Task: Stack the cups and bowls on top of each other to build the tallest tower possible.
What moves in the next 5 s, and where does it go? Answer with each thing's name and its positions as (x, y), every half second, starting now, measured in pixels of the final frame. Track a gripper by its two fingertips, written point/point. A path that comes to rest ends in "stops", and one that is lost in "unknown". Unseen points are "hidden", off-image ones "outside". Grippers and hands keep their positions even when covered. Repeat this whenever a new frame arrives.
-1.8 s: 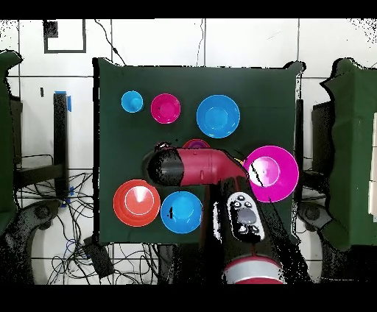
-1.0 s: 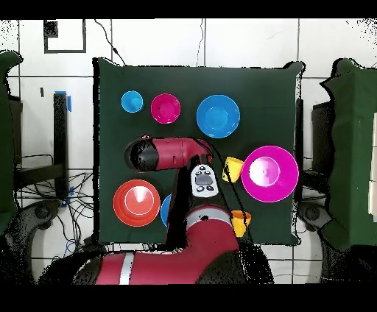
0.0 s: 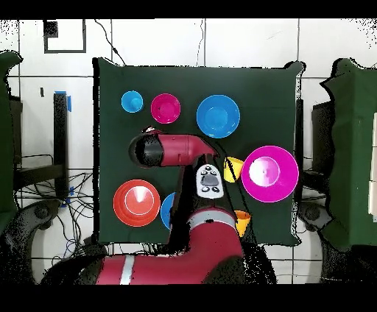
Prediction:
small magenta bowl: (166, 108) (166, 108) (166, 108) (164, 107) (153, 107) (153, 99) (160, 87) (170, 103) (178, 120) (179, 118) (185, 122)
light blue cup: (132, 102) (132, 102) (132, 102) (132, 102) (126, 100) (125, 102) (115, 109) (113, 113) stops
robot gripper: (148, 137)/(160, 137) (171, 127)/(182, 129) (170, 119)/(181, 121) (159, 115)/(169, 117) (143, 115)/(148, 118) (148, 108)/(151, 112) (158, 95)/(159, 100) (168, 110)/(169, 115) (175, 127)/(175, 132) (177, 125)/(177, 130) (182, 130)/(182, 135)

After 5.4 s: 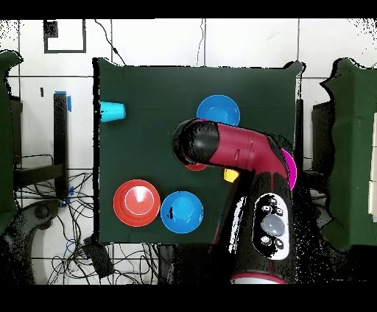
small magenta bowl: (200, 134) (214, 145) (216, 151) hidden hidden hidden hidden hidden (195, 144) (192, 143) (194, 148)
purple cup: hidden (196, 152) (190, 159) (186, 161) hidden hidden hidden hidden hidden hidden hidden
robot gripper: (199, 142)/(199, 147) (211, 153)/(210, 157) (212, 159)/(212, 163) (206, 161)/(206, 166) (205, 162)/(205, 166) (206, 162)/(205, 167) (204, 161)/(203, 166) (200, 159)/(200, 164) (190, 154)/(189, 158) (187, 152)/(186, 157) (190, 157)/(188, 162)

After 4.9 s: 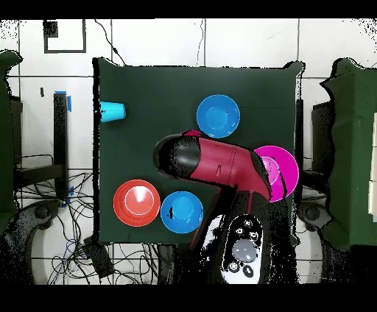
small magenta bowl: (192, 147) (207, 148) (215, 146) (207, 148) (190, 148) (182, 148) (183, 152) (190, 155) (192, 156) (191, 154) (196, 142)
robot gripper: (187, 156)/(186, 161) (203, 156)/(202, 161) (212, 154)/(211, 159) (206, 156)/(206, 161) (190, 157)/(190, 161) (182, 158)/(182, 162) (183, 160)/(182, 165) (188, 163)/(187, 168) (189, 164)/(189, 169) (190, 162)/(190, 167) (196, 149)/(198, 153)

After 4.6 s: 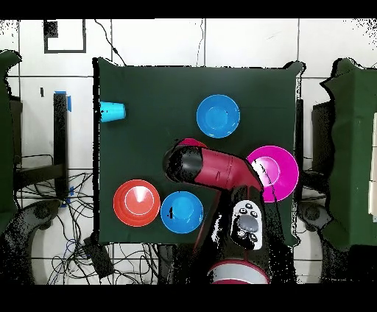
small magenta bowl: (191, 154) (197, 139) (202, 144) (194, 146) (185, 140) (183, 142) (181, 152) (181, 164) (186, 174) (196, 174) (205, 164)
purple cup: hidden (190, 158) (190, 158) (190, 158) (190, 158) (190, 158) hidden (190, 158) (194, 158) (199, 158) (199, 157)
robot gripper: (190, 161)/(190, 166) (198, 146)/(200, 150) (204, 150)/(207, 154) (199, 153)/(202, 157) (192, 149)/(196, 153) (191, 150)/(195, 154) (189, 159)/(192, 163) (188, 170)/(192, 174) (194, 179)/(197, 183) (203, 179)/(207, 183) (211, 171)/(215, 174)

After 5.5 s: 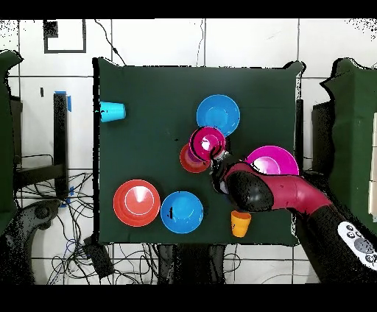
small magenta bowl: (209, 144) (201, 134) (183, 142) (189, 146) (203, 138) (210, 136) (202, 147) (194, 157) (195, 156) (199, 154) (204, 153)
robot gripper: (216, 152)/(219, 155) (209, 141)/(212, 145) (190, 148)/(194, 152) (197, 152)/(201, 156) (212, 145)/(216, 149) (219, 144)/(223, 148) (211, 154)/(215, 158) (203, 164)/(206, 167) (204, 162)/(207, 166) (207, 161)/(210, 164) (211, 160)/(214, 163)

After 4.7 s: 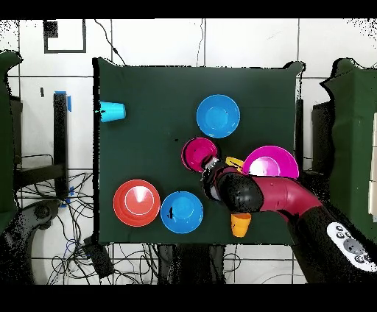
small magenta bowl: (200, 155) (205, 151) (200, 143) (189, 140) (185, 146) (189, 152) (199, 152) (203, 151) (201, 152) (196, 149) (195, 142)
robot gripper: (208, 161)/(211, 165) (211, 158)/(214, 162) (205, 151)/(209, 155) (194, 149)/(197, 153) (189, 154)/(193, 158) (194, 159)/(198, 162) (204, 158)/(207, 161) (207, 157)/(211, 161) (205, 158)/(209, 161) (201, 155)/(204, 159) (199, 148)/(202, 152)

